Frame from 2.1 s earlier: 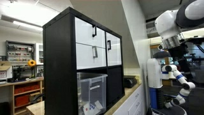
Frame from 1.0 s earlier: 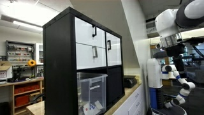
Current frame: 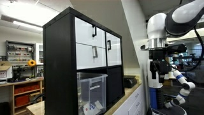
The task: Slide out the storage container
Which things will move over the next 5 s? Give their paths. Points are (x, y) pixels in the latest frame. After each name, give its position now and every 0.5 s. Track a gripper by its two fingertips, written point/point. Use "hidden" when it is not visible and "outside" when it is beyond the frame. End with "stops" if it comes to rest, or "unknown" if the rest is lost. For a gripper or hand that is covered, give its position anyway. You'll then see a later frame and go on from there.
gripper: (154, 79)/(161, 83) (146, 81)/(155, 84) (146, 81)/(155, 84) (146, 81)/(155, 84) (145, 82)/(154, 87) (133, 84)/(142, 89) (120, 80)/(130, 85) (113, 78)/(122, 84) (107, 77)/(114, 84) (100, 76)/(107, 84) (96, 76)/(102, 84)

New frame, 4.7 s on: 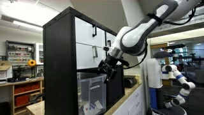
clear plastic storage bin: (85, 95) (85, 95) (85, 95) (85, 95) (85, 95) (86, 95) (89, 96) (95, 97) (98, 98) stops
gripper: (98, 75)/(105, 83) (95, 77)/(101, 86) (93, 78)/(99, 87) (91, 78)/(97, 86) (90, 81)/(96, 89) (91, 81)/(94, 85) (95, 82)/(98, 85) (106, 82)/(109, 85) (112, 82)/(118, 86) (112, 76)/(123, 85) (117, 74)/(130, 82)

